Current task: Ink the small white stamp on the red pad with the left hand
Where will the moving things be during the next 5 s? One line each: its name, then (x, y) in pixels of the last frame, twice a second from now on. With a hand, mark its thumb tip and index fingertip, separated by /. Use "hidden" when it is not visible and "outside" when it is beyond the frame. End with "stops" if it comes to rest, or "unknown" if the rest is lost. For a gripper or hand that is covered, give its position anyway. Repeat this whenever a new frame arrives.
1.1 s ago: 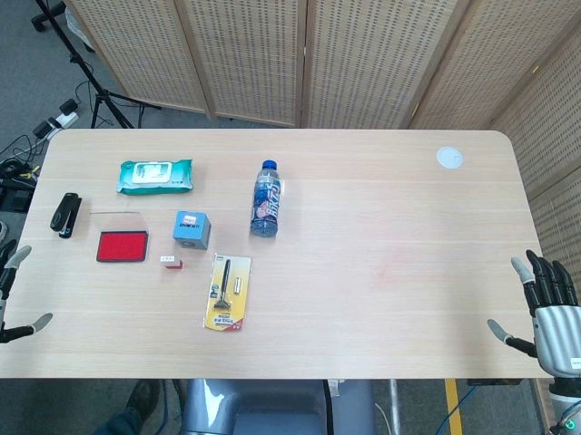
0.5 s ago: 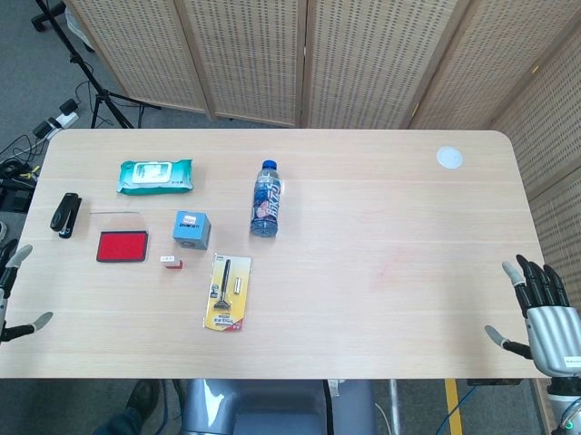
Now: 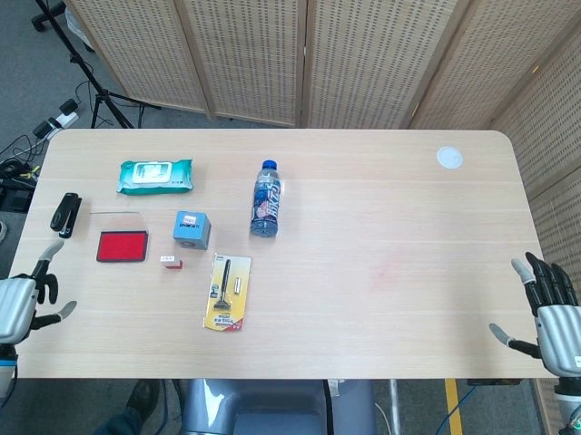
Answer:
small white and red stamp: (171, 262) (171, 262) (171, 262) (171, 262) (171, 262) (171, 262) (171, 262) (164, 259) (141, 251) (105, 247) (107, 247)
left robot hand: (75, 303)/(63, 241) (118, 283)/(120, 242) (148, 268)/(151, 247) (159, 267)/(161, 250) (167, 266)/(168, 251) (170, 266)/(171, 253) (171, 265)/(172, 255) (163, 261)/(164, 253) (139, 253)/(140, 244) (105, 247)/(105, 238) (107, 247)/(107, 238)

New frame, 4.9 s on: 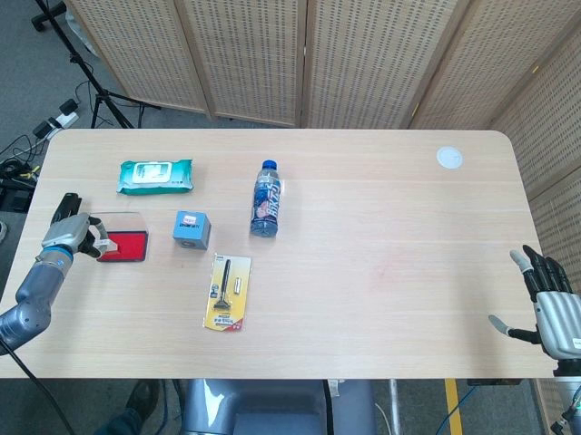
small white and red stamp: (106, 247) (112, 245) (112, 246) (113, 247) (113, 247) (134, 250) (153, 258) (157, 263) stops
left robot hand: (106, 247)/(106, 238) (112, 246)/(112, 237) (112, 247)/(112, 239) (113, 248)/(113, 239) (113, 247)/(113, 239) (131, 251)/(133, 242) (149, 260)/(151, 251) (154, 264)/(156, 256) (153, 267)/(155, 259) (153, 267)/(155, 257) (153, 266)/(155, 254)

